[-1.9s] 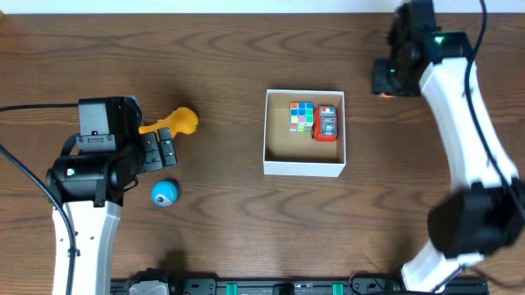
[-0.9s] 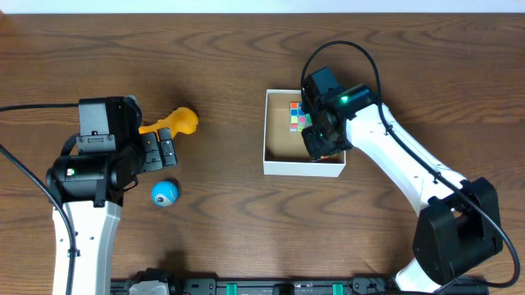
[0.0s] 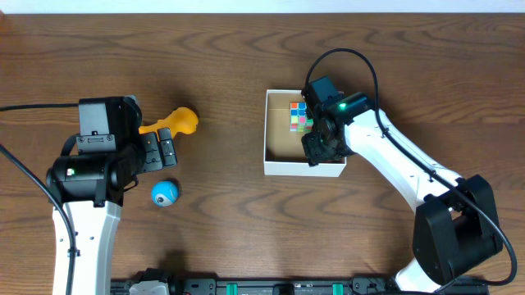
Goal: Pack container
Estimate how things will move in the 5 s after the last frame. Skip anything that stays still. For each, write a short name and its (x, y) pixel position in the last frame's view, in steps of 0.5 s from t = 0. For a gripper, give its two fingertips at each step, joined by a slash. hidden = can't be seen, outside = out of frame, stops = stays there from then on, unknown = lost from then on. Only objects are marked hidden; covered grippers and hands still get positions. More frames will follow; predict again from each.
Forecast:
blue eyeball ball: (165, 193) (165, 193) (165, 193) (165, 193) (165, 193) (165, 193) (165, 193) (166, 193) (170, 192) (169, 187) (169, 173)
robot's left gripper: (120, 150)/(167, 143) (120, 150)/(167, 143) (121, 146)/(168, 140) (134, 149)/(177, 146) (143, 180)/(183, 172) (150, 195)/(187, 186) (151, 195)/(189, 186) (154, 200)/(190, 190) (159, 194)/(185, 188) (163, 191)/(181, 187) (162, 176)/(177, 172)
robot's right gripper: (312, 157)/(336, 151) (310, 155)/(335, 148) (325, 84)/(370, 84) (379, 87)/(424, 99) (374, 98)/(417, 110) (374, 99)/(417, 110) (374, 103)/(417, 114) stops

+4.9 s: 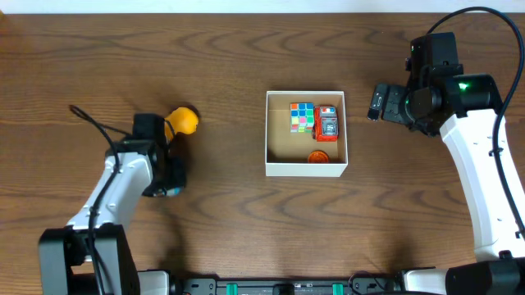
small orange ridged disc: (318, 158) (318, 158) (318, 158) (314, 159) (308, 158) (304, 159) (294, 161) (280, 164) (280, 164) (280, 164) (268, 163)
blue eyeball ball: (169, 184) hidden hidden hidden hidden hidden hidden hidden hidden (256, 118) (252, 113)
white cardboard box: (307, 134) (307, 134) (307, 134) (303, 134) (296, 134) (292, 134) (284, 135) (275, 136) (275, 136) (275, 136) (265, 133)
multicoloured puzzle cube: (302, 117) (302, 117) (302, 117) (300, 117) (294, 117) (290, 116) (285, 117) (279, 118) (279, 118) (279, 118) (274, 117)
red toy truck: (325, 123) (325, 123) (325, 123) (323, 124) (317, 124) (314, 124) (308, 128) (299, 133) (299, 133) (299, 133) (292, 134)
robot's left gripper: (163, 185)/(178, 181) (202, 110)/(218, 111) (275, 106)/(290, 109) (271, 113)/(284, 116) (270, 109)/(283, 111) (268, 110)/(280, 112) (264, 108)/(283, 111) (253, 107)/(288, 114) (247, 101)/(284, 107) (224, 117)/(262, 124) (187, 131)/(226, 130)
robot's right gripper: (374, 106)/(418, 117) (374, 106)/(418, 117) (374, 106)/(418, 117) (374, 106)/(418, 117) (374, 105)/(418, 116) (374, 105)/(418, 116) (374, 105)/(418, 116) (374, 105)/(418, 116) (374, 105)/(418, 116) (375, 107)/(419, 117) (395, 117)/(398, 117)

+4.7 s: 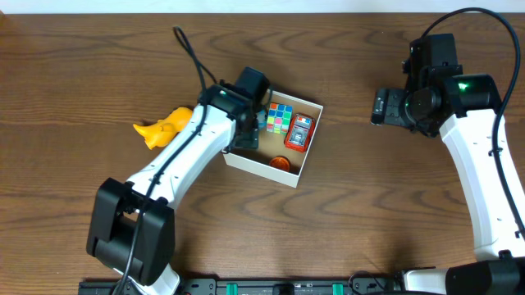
small orange ridged disc: (280, 164) (260, 162) (260, 162) (260, 162) (260, 162) (270, 165) (287, 166) (295, 166) stops
blue eyeball ball: (256, 118) (249, 109) (249, 109) (249, 109) (249, 109) (250, 115) (253, 124) (255, 129) stops
white cardboard box: (275, 136) (259, 131) (259, 131) (259, 131) (259, 131) (265, 135) (276, 139) (281, 140) stops
red toy truck: (299, 133) (286, 135) (286, 135) (286, 135) (286, 135) (292, 135) (299, 131) stops
robot's left gripper: (204, 134)/(243, 138) (179, 125)/(218, 121) (192, 133)/(231, 129) (191, 103)/(232, 108) (177, 109)/(198, 109) (198, 125)/(207, 126) (225, 164)/(231, 165) (213, 163)/(227, 165) (150, 122)/(190, 133) (146, 107)/(176, 130) (158, 126)/(178, 143)
robot's right gripper: (376, 110)/(417, 118) (396, 119)/(396, 119) (394, 121)/(394, 121) (394, 121)/(394, 121) stops

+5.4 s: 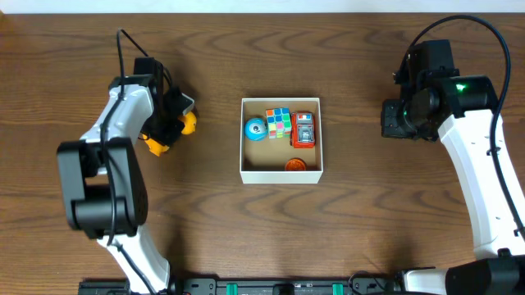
yellow rubber animal toy: (168, 133) (218, 113) (283, 147) (279, 158) stops
robot's left gripper: (165, 137)/(169, 140) (208, 103)/(212, 108) (278, 141)/(280, 145) (273, 150)/(280, 166) (270, 140)/(283, 171) (216, 97)/(250, 130) (112, 77)/(160, 81) (106, 95)/(155, 96) (135, 158)/(183, 165) (130, 166)/(179, 171) (130, 166)/(179, 171)
robot's right gripper: (393, 125)/(393, 125) (393, 125)/(393, 125) (393, 126)/(393, 126) (393, 129)/(393, 129) (393, 129)/(393, 129) (390, 110)/(391, 110) (359, 46)/(405, 46) (388, 72)/(434, 78) (400, 144)/(447, 154) (402, 158)/(448, 169) (401, 162)/(447, 173)

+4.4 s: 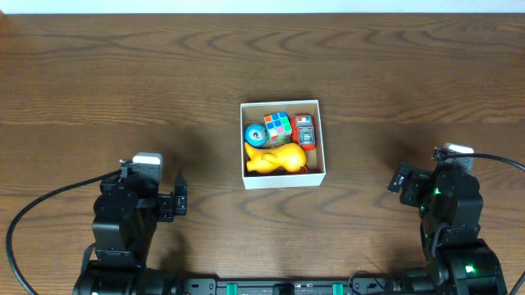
robot's left gripper: (130, 166)/(178, 171) (130, 166)/(179, 171) (130, 166)/(179, 171) (131, 166)/(179, 171) (130, 166)/(179, 171) (131, 166)/(179, 171) (131, 166)/(179, 171) (127, 178)/(175, 182) (128, 158)/(177, 159) (139, 164)/(184, 165) (145, 167)/(188, 167)
robot's right gripper: (402, 157)/(449, 168) (401, 162)/(447, 173) (406, 172)/(453, 184) (412, 173)/(458, 183) (393, 160)/(438, 165) (388, 162)/(433, 164) stops

